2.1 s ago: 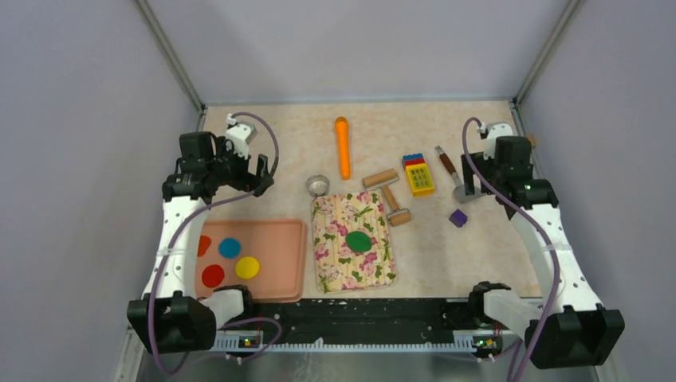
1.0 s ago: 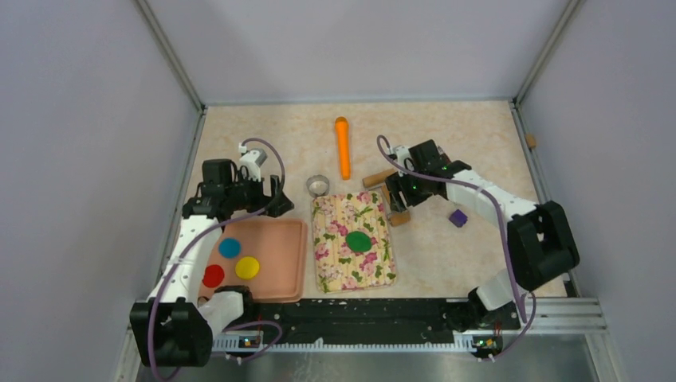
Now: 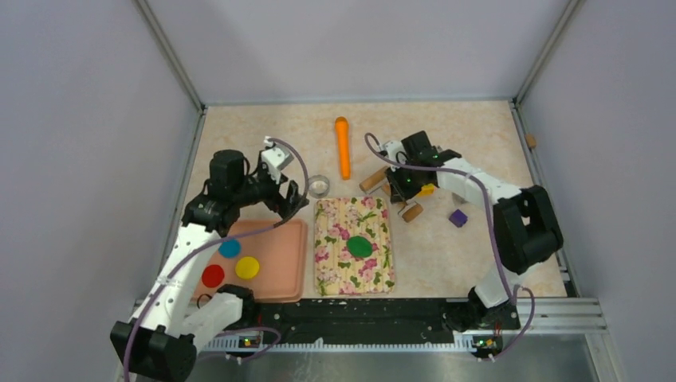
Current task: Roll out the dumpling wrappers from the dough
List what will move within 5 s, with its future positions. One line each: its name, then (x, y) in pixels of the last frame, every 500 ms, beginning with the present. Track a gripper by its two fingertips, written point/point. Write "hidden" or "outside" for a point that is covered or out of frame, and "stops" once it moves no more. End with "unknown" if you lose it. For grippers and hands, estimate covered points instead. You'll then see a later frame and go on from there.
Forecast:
wooden dough roller: (391, 194) (387, 191) (383, 197) (385, 196) (375, 201) (369, 199) (374, 199) (382, 199) (416, 197) (429, 191) (433, 195)
robot's left gripper: (290, 180)/(309, 200) (365, 176)/(364, 208) (376, 182)/(371, 196) (374, 183)/(372, 191) (356, 202)/(357, 211) (360, 203)/(360, 209) (363, 199)/(363, 204) (350, 184)/(356, 198) (318, 207)/(330, 216) (348, 187)/(353, 197) (353, 202)/(353, 202)
robot's right gripper: (394, 199)/(397, 197) (387, 197)/(390, 195) (384, 205)/(386, 203) (383, 201)/(392, 195) (398, 188)/(408, 161) (385, 198)/(390, 178) (380, 200)/(381, 189) (385, 198)/(387, 192) (414, 200)/(418, 193) (429, 195)/(434, 186) (433, 200)/(438, 191)

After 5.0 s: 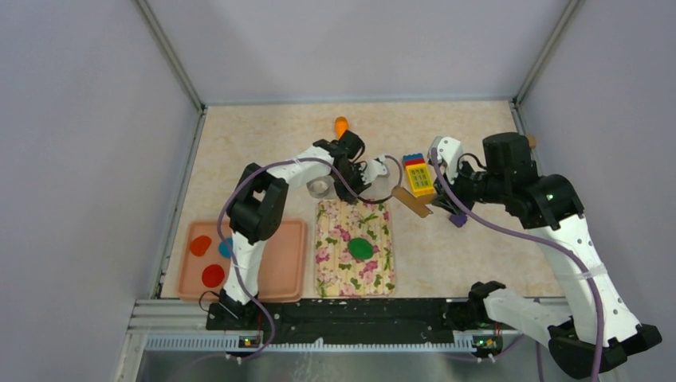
wooden dough roller: (433, 195) (433, 198) (431, 205) (415, 213) (393, 226) (391, 228) (390, 226) (388, 214) (387, 219) (385, 226) (379, 223)
floral board: (356, 248) (373, 236) stops
green dough: (360, 249) (377, 235) (379, 232) (379, 232) hidden hidden hidden (379, 232) (379, 231) hidden (378, 231)
robot's left gripper: (352, 202)/(352, 203) (363, 190)/(363, 190) (346, 146)/(353, 158) (319, 201)/(329, 214) (323, 210)/(333, 214) (329, 218)/(337, 218) (337, 223)/(337, 223) stops
robot's right gripper: (433, 200)/(438, 191) (433, 200)/(438, 191) (433, 210)/(437, 201) (419, 214)/(420, 204) (393, 229)/(390, 220) (392, 232)/(389, 223) (390, 230)/(387, 221) (382, 211)/(380, 202) (383, 228)/(380, 219) (384, 229)/(381, 220) (376, 217)/(373, 208)

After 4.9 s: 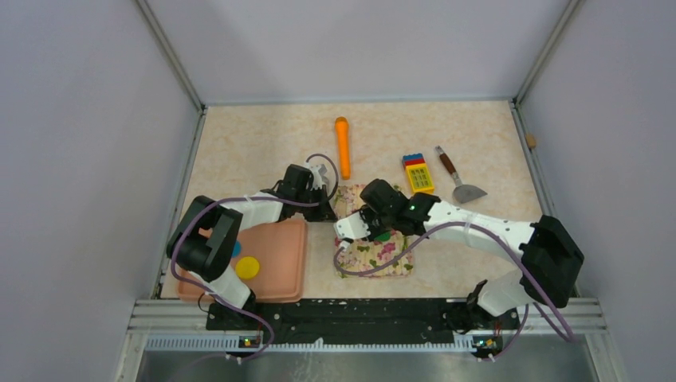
wooden dough roller: (378, 224) (384, 221) (383, 224) (378, 208) (382, 216) (383, 225) (383, 226) (384, 229) (385, 231) (387, 234) (393, 246)
robot's right gripper: (377, 219)/(374, 210) (380, 216)/(377, 206) (386, 225)/(383, 217) (380, 211)/(377, 202) (386, 226)/(383, 217) (387, 230)/(384, 221) (388, 231)/(384, 223) (388, 235)/(385, 227) (389, 237)/(385, 229) (390, 240)/(386, 231) (396, 257)/(392, 248)

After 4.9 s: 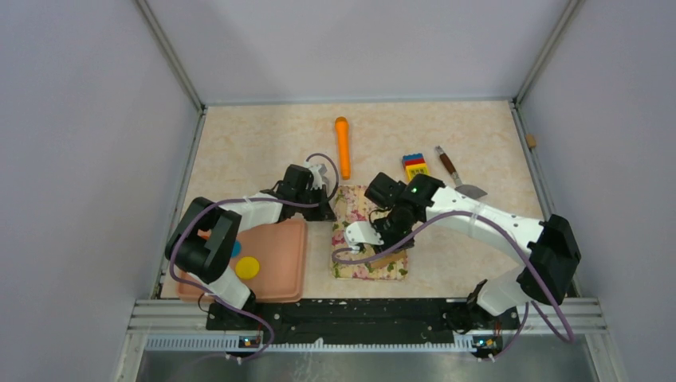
wooden dough roller: (392, 246) (398, 249) (402, 214) (399, 215) (399, 220) (399, 226) (397, 227) (391, 227) (382, 225) stops
robot's left gripper: (335, 218)/(335, 218) (328, 214)/(340, 214) (349, 182)/(360, 201) (387, 208)/(389, 220) (391, 218)/(392, 222) (392, 224)/(393, 228) (387, 227)/(388, 231) (381, 227)/(383, 231) (373, 226)/(375, 230) (374, 224)/(375, 228) (379, 222)/(380, 226)
robot's right gripper: (395, 252)/(391, 243) (401, 250)/(399, 242) (405, 208)/(410, 206) (398, 205)/(403, 206) (401, 212)/(407, 212) (400, 219)/(406, 219) (396, 221)/(402, 221) (390, 221)/(396, 221) (382, 220)/(388, 219) (381, 216)/(388, 215) (387, 214)/(393, 213)

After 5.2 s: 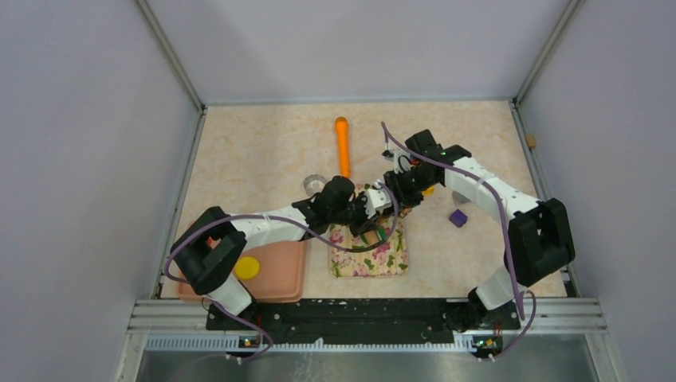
wooden dough roller: (386, 222) (381, 223) (371, 223) (375, 205) (391, 214) (400, 212) (409, 207) (404, 212) (392, 217) (387, 211) (388, 206)
green dough: (374, 233) (374, 233) (373, 233) (373, 233) (373, 233) (373, 233) (373, 233) (374, 233) (369, 232) (360, 230) (361, 229)
robot's left gripper: (378, 222)/(379, 226) (373, 225)/(375, 229) (362, 229)/(363, 233) (366, 210)/(368, 214) (381, 215)/(383, 219) (392, 213)/(394, 217) (402, 206)/(404, 210) (396, 215)/(397, 218) (382, 219)/(384, 222) (377, 211)/(379, 214) (378, 205)/(380, 209)
robot's right gripper: (386, 215)/(392, 213) (383, 218)/(389, 217) (370, 221)/(376, 220) (375, 202)/(381, 200) (390, 209)/(397, 207) (402, 206)/(409, 206) (410, 200)/(417, 198) (404, 208)/(411, 207) (392, 212)/(398, 211) (384, 204)/(391, 202) (386, 199)/(393, 197)

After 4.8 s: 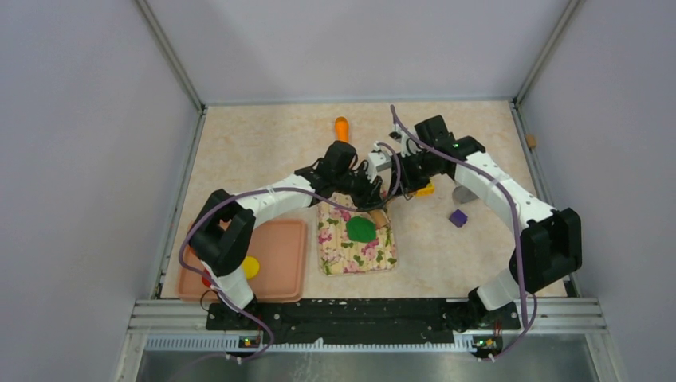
wooden dough roller: (394, 202) (375, 214) (368, 216) (372, 207) (370, 212) (368, 216) (367, 218) (367, 220) (369, 221) (362, 219) (394, 189)
robot's left gripper: (383, 201)/(384, 205) (363, 216)/(365, 219) (356, 218)/(359, 220) (357, 205)/(359, 208) (350, 208)/(354, 213) (361, 210)/(366, 229) (364, 213)/(366, 220) (359, 219)/(362, 225) (363, 219)/(366, 225) (357, 220)/(359, 225) (348, 195)/(359, 212)
robot's right gripper: (390, 196)/(396, 193) (372, 208)/(378, 207) (365, 210)/(371, 209) (366, 202)/(373, 200) (369, 211)/(376, 208) (370, 207)/(375, 206) (368, 208)/(373, 207) (365, 212)/(370, 211) (367, 212)/(373, 211) (361, 213)/(367, 212) (386, 189)/(391, 189)

